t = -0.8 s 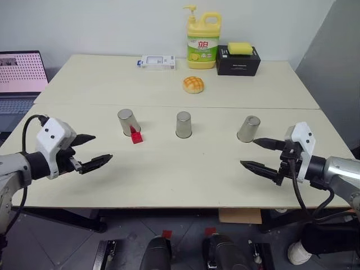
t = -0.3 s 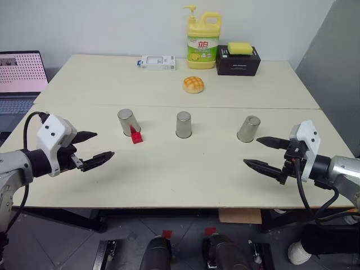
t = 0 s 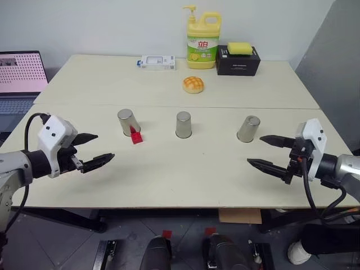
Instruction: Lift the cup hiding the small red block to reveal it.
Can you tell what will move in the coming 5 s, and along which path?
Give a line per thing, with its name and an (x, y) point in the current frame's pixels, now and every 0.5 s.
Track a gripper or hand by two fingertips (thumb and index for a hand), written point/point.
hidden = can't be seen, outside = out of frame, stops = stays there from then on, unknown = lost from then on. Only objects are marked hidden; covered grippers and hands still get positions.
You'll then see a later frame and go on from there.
small red block: (137, 138) (137, 138) (137, 138) hidden hidden hidden hidden hidden hidden (192, 128) (188, 128)
steel cup: (129, 122) (129, 122) (129, 122) (146, 115) (163, 109) (186, 115) (188, 120) (190, 121) (190, 113) (190, 105) (217, 121)
steel cup: (183, 125) (183, 125) (183, 125) (181, 125) (179, 126) (152, 126) (133, 122) (122, 120) (122, 120) (123, 120) (118, 120)
left gripper: (98, 136)/(115, 155) (101, 140)/(116, 159) (102, 139)/(118, 159) (104, 139)/(119, 158) (106, 139)/(121, 158) (113, 138)/(126, 158) (124, 138)/(136, 159) (133, 137)/(144, 159) (138, 140)/(147, 163) (142, 142)/(151, 166) (151, 144)/(158, 169)
right gripper: (259, 138)/(246, 160) (260, 139)/(248, 161) (264, 138)/(251, 160) (263, 138)/(250, 161) (261, 138)/(249, 161) (249, 132)/(235, 153) (218, 117)/(203, 135) (195, 108)/(181, 118) (196, 101)/(181, 111) (196, 94)/(181, 103) (222, 111)/(208, 120)
hand on the left: outside outside (185, 86)/(174, 86) (180, 96)/(169, 92) (175, 106)/(164, 99) (206, 110)/(194, 106) (248, 101)/(237, 99) (310, 90)/(303, 87) outside outside outside
hand on the right: outside outside outside outside (182, 120)/(170, 131) (164, 121)/(151, 132) outside outside outside outside outside

